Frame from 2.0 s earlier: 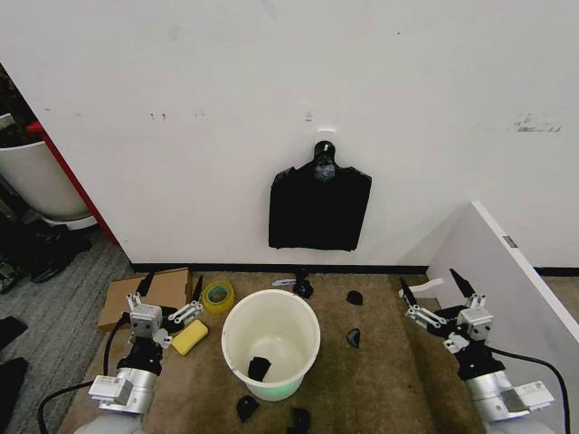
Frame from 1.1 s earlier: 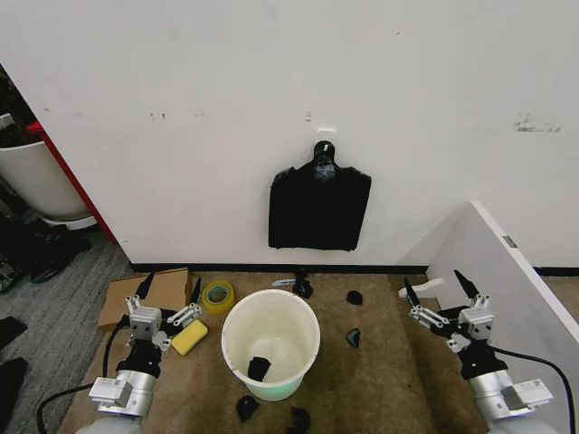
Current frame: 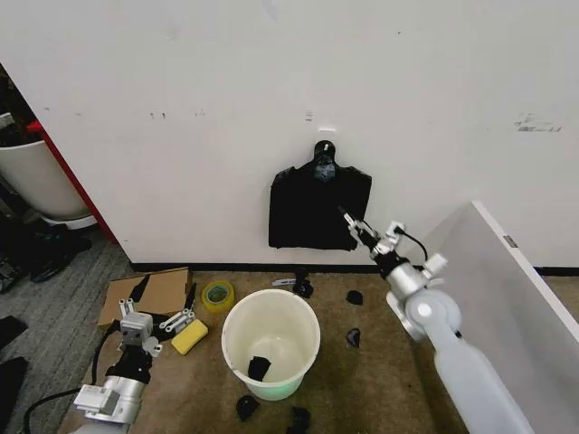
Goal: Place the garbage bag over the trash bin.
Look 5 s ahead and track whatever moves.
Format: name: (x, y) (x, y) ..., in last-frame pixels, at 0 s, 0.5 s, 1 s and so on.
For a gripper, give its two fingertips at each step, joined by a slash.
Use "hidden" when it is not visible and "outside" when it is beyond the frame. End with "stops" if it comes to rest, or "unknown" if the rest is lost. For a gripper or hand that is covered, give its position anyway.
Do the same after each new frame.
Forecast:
black garbage bag: (318, 205) (318, 205) (318, 205) (318, 204) (318, 204) (319, 204) (319, 205) (319, 205) (319, 210) (317, 217) (317, 221)
robot's right gripper: (357, 217)/(344, 209) (339, 193)/(329, 179) (332, 184)/(323, 169) (330, 173)/(324, 163) (326, 173)/(325, 172) (331, 182)/(330, 182) (324, 216)/(324, 216) (323, 237)/(323, 237) (318, 267)/(318, 267) (312, 292)/(312, 292) (309, 303)/(309, 304)

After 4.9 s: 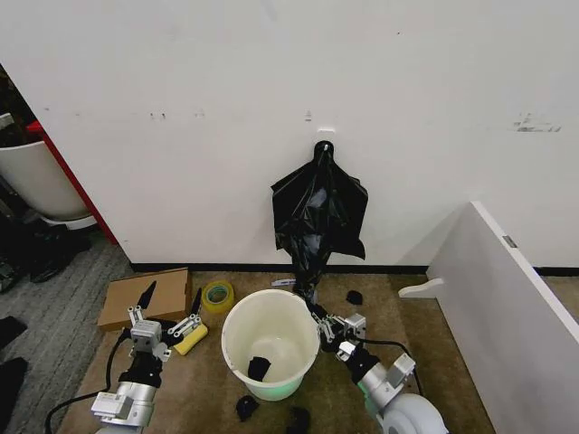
robot's left gripper: (155, 282)/(198, 289) (155, 283)/(197, 289) (155, 283)/(198, 290) (156, 284)/(198, 290) (159, 283)/(201, 289) (187, 266)/(226, 280) (216, 239)/(251, 262) (252, 216)/(281, 245) (276, 214)/(301, 243) (290, 219)/(310, 249) (288, 231)/(303, 253)
robot's right gripper: (309, 302)/(309, 302) (309, 312)/(309, 312) (311, 321)/(310, 321) (309, 328)/(308, 328) (311, 316)/(310, 316) (317, 284)/(316, 284) (308, 281)/(308, 281) stops

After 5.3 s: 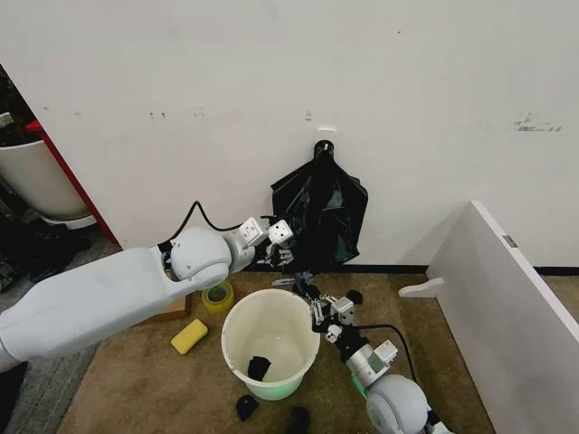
black garbage bag: (317, 223) (316, 223) (315, 223) (316, 223) (321, 223) (325, 223) (324, 223) (319, 222) (313, 212) (302, 211) (303, 211)
robot's left gripper: (292, 233)/(300, 246) (292, 227)/(292, 227) (279, 215)/(279, 216) (267, 224)/(268, 225) (314, 213)/(324, 232) (307, 226)/(323, 257) (298, 232)/(309, 250) (293, 231)/(293, 233) (284, 203)/(284, 203) (256, 195)/(256, 195) (258, 202)/(258, 202)
robot's right gripper: (304, 282)/(304, 282) (303, 282)/(303, 282) (305, 277)/(299, 281) (313, 276)/(289, 288) (322, 274)/(290, 290) (323, 274)/(291, 289) (324, 276)/(292, 291) (323, 276)/(292, 291) (324, 276)/(293, 291) (364, 253)/(330, 260) (353, 229)/(322, 237)

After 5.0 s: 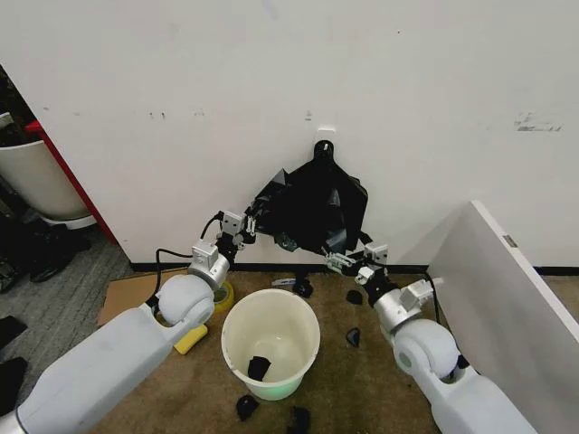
black garbage bag: (303, 211) (301, 213) (300, 216) (299, 222) (302, 244) (304, 266) (302, 280) (294, 282) (281, 298) (279, 308) (280, 318)
robot's left gripper: (258, 202)/(258, 202) (255, 205)/(255, 205) (253, 204)/(253, 204) (243, 214)/(243, 214) (246, 225)/(246, 225) (262, 227)/(263, 227) (264, 235)/(264, 235) (266, 251)/(266, 251) (253, 269)/(253, 269) (252, 277)/(253, 277) (253, 302)/(253, 302)
robot's right gripper: (353, 229)/(322, 237) (341, 226)/(326, 230) (336, 228)/(336, 228) (334, 239)/(334, 239) (342, 228)/(342, 228) (335, 217)/(334, 217) (327, 221)/(327, 221) (307, 241)/(307, 241) (303, 270)/(303, 270) (318, 287)/(318, 287) (314, 331)/(314, 331)

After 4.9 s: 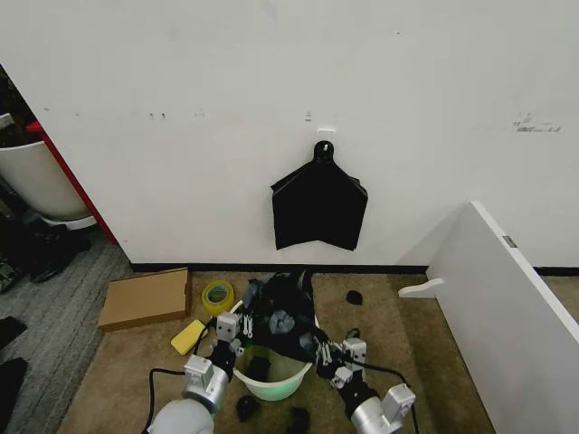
black garbage bag: (280, 316) (280, 326) (280, 335) (278, 343) (275, 352) (273, 357) stops
robot's left gripper: (253, 296)/(253, 296) (241, 322)/(241, 322) (233, 335)/(233, 335) (227, 356)/(227, 356) (221, 370)/(221, 370) (214, 379)/(214, 379) (212, 373)/(213, 373) (212, 370)/(212, 370) (207, 370)/(214, 371) (192, 372)/(220, 374) (189, 381)/(229, 384)
robot's right gripper: (312, 323)/(312, 323) (329, 341)/(329, 341) (335, 344)/(335, 344) (336, 356)/(336, 356) (336, 367)/(336, 367) (332, 368)/(332, 368) (331, 361)/(331, 361) (329, 360)/(329, 360) (330, 364)/(326, 364) (347, 371)/(324, 371) (358, 373)/(322, 372)

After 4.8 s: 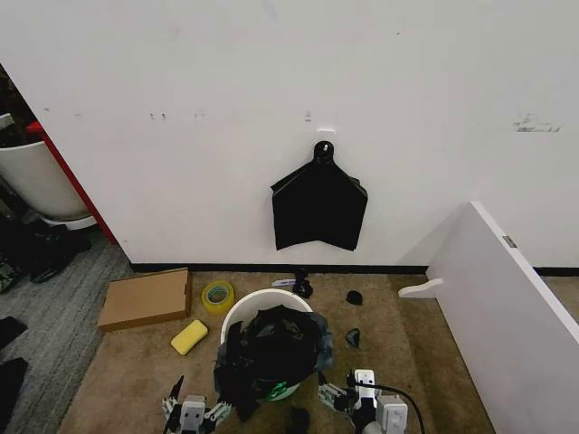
robot's left gripper: (185, 378)/(225, 380) (179, 376)/(217, 379) (181, 366)/(218, 368) (180, 363)/(213, 366) (185, 345)/(211, 349) (181, 324)/(216, 330) (158, 332)/(200, 331) (141, 353)/(186, 345) (138, 359)/(184, 348) (135, 362)/(182, 350) (142, 364)/(188, 352)
robot's right gripper: (356, 373)/(321, 372) (358, 373)/(322, 372) (357, 353)/(320, 357) (346, 342)/(310, 349) (346, 342)/(310, 349) (356, 314)/(321, 317) (345, 293)/(318, 303) (318, 281)/(296, 293) (300, 282)/(280, 296) (291, 288)/(274, 303) (285, 295)/(279, 301)

